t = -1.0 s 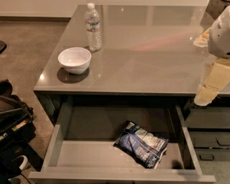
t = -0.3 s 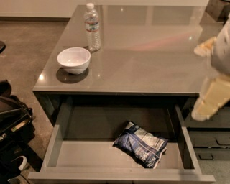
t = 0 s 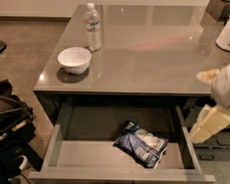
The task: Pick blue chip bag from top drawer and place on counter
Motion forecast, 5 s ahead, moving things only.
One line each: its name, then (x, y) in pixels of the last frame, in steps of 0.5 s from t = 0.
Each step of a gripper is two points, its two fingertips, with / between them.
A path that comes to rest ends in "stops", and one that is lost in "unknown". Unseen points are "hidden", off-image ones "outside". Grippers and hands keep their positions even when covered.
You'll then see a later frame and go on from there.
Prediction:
blue chip bag: (141, 144) (141, 144) (141, 144) (141, 144) (141, 144) (141, 145) (140, 147) (139, 149) (140, 151) (149, 144) (178, 124)
robot gripper: (193, 139)/(198, 76) (176, 152)/(186, 100) (165, 151)/(178, 104) (149, 152)/(164, 112) (137, 156)/(150, 118) (129, 159)/(142, 125) (128, 158)/(137, 132) (127, 156)/(133, 139) (129, 153)/(132, 142) (138, 146)/(142, 133) (164, 125)/(170, 112)

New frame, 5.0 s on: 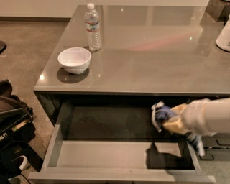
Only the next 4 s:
blue chip bag: (178, 124) (182, 92) (166, 63) (149, 42) (146, 36) (149, 50) (150, 59) (148, 66) (143, 73)
robot gripper: (164, 125)/(170, 112) (166, 94)/(173, 78) (151, 66)/(157, 49) (136, 47)/(141, 28) (133, 41)/(138, 22) (138, 53)/(142, 36) (139, 62)/(144, 46) (138, 67)/(142, 52) (136, 71)/(138, 56)

